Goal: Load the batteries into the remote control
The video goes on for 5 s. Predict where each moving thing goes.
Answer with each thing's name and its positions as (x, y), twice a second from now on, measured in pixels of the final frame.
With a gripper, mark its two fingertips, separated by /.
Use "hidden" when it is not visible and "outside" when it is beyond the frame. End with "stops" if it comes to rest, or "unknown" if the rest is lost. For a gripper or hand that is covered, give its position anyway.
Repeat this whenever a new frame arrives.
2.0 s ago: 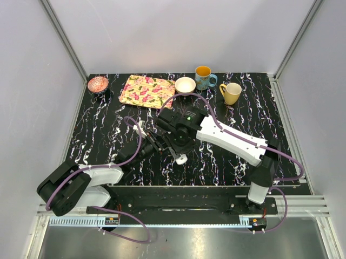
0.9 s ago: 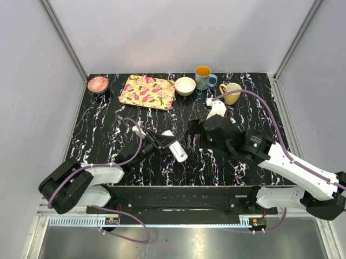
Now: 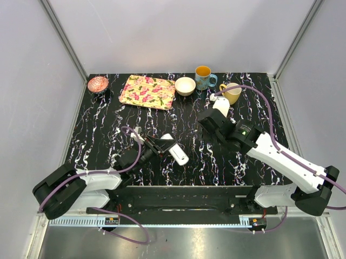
right gripper: (201, 140)/(203, 138) (195, 139)/(197, 137) (194, 143)/(197, 140) (194, 146)/(198, 144) (190, 150)/(194, 148) (182, 155)/(187, 153) (176, 160)/(180, 157) stops

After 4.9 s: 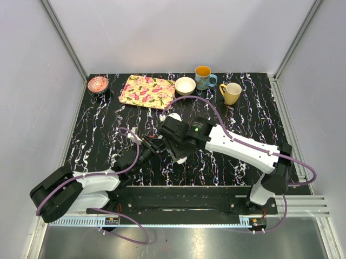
right gripper: (174, 161)/(178, 159) (175, 160)/(179, 158) (172, 162)/(178, 159) (172, 161)/(177, 158) (174, 147)/(181, 148) (171, 145)/(181, 148) (169, 148)/(179, 150) (169, 149)/(179, 151) stops

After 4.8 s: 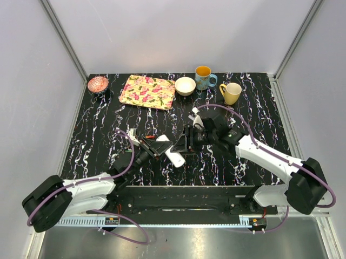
right gripper: (170, 151)/(180, 153) (174, 147)/(183, 150) (181, 145)/(188, 148) (184, 155)/(188, 155) (176, 164)/(181, 161) (175, 162)/(180, 159) stops

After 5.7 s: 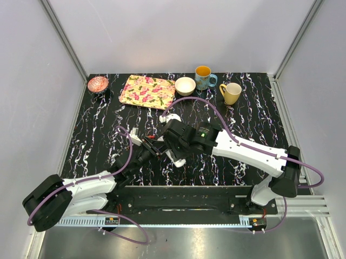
white remote control: (171, 151) (168, 153) (162, 154) (156, 152) (158, 150) (164, 147) (167, 145) stops
left gripper: (172, 142)/(165, 151) (170, 145)/(161, 153) (165, 146)/(156, 154) (158, 144)/(150, 153) (161, 142)/(152, 150) (166, 139)/(158, 147) (169, 137)/(161, 146) (169, 138)/(160, 146) (168, 138)/(159, 146) (168, 138)/(160, 146) (170, 139)/(162, 147)
right gripper: (175, 161)/(180, 159) (184, 153)/(188, 151) (195, 146)/(199, 145) (206, 142)/(210, 144) (199, 141)/(206, 149) (194, 149)/(200, 152) (191, 155)/(195, 153) (190, 152)/(194, 150) (193, 146)/(197, 146) (192, 154)/(196, 153) (183, 162)/(188, 161)

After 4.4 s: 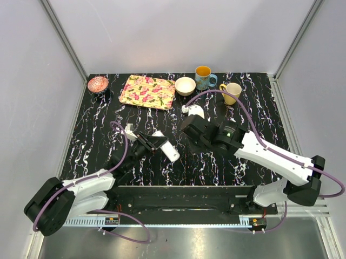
white remote control: (166, 146) (168, 147) (170, 148) (171, 150) (172, 150) (172, 150) (172, 150) (170, 149) (170, 148) (160, 141) (159, 142)
left gripper: (168, 138)/(159, 146) (169, 138)/(162, 147) (171, 140)/(163, 148) (172, 141)/(165, 149) (172, 141)/(165, 149) (172, 141)/(165, 149) (172, 142)/(165, 150) (172, 140)/(164, 148) (172, 140)/(163, 148) (161, 134)/(155, 145) (161, 134)/(155, 145)
right gripper: (193, 153)/(197, 152) (184, 161)/(189, 160) (175, 164)/(181, 161) (172, 162)/(178, 160) (172, 161)/(178, 158) (173, 160)/(179, 157) (171, 146)/(176, 155) (180, 150)/(188, 162) (181, 154)/(189, 166) (166, 154)/(177, 161) (166, 147)/(177, 156)

